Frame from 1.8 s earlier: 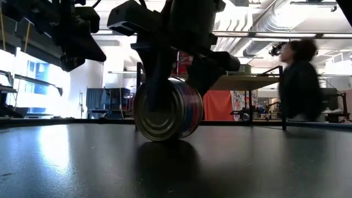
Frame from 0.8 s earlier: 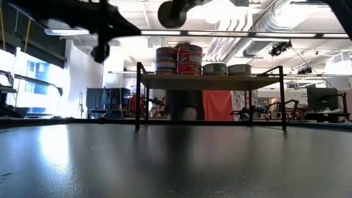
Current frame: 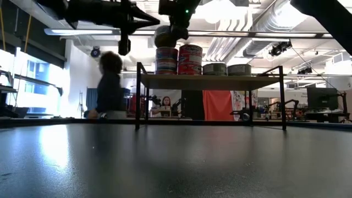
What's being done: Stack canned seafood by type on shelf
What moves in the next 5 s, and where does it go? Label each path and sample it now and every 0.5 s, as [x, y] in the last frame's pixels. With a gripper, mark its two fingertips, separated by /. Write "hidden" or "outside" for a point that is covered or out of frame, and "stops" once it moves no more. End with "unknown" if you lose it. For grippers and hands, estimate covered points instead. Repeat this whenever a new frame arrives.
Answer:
left gripper: [159, 21]/[159, 23] [153, 18]/[153, 19] [155, 23]/[155, 25] [160, 30]/[160, 32] [166, 38]/[164, 40] [157, 28]/[156, 30] [148, 19]/[147, 20] [140, 9]/[140, 11] [138, 5]/[137, 7] [143, 20]/[143, 24] [124, 28]/[124, 32]
right gripper: [171, 41]/[168, 38] [171, 40]/[169, 38] [171, 42]/[170, 39] [171, 44]/[171, 40] [171, 46]/[172, 41] [167, 35]/[163, 32] [163, 25]/[155, 23] [176, 19]/[170, 18] [196, 18]/[195, 16] outside outside

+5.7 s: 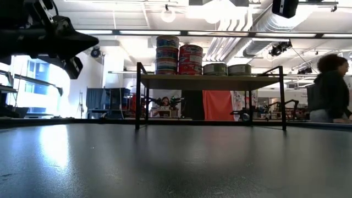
left gripper: [98, 40]/[98, 43] [98, 39]/[97, 42] [98, 39]/[97, 42] [98, 39]/[97, 42] [98, 39]/[97, 42] [96, 37]/[95, 40] [86, 24]/[86, 27] [76, 12]/[76, 17] [76, 23]/[76, 27] [75, 31]/[75, 36] [75, 31]/[75, 36]

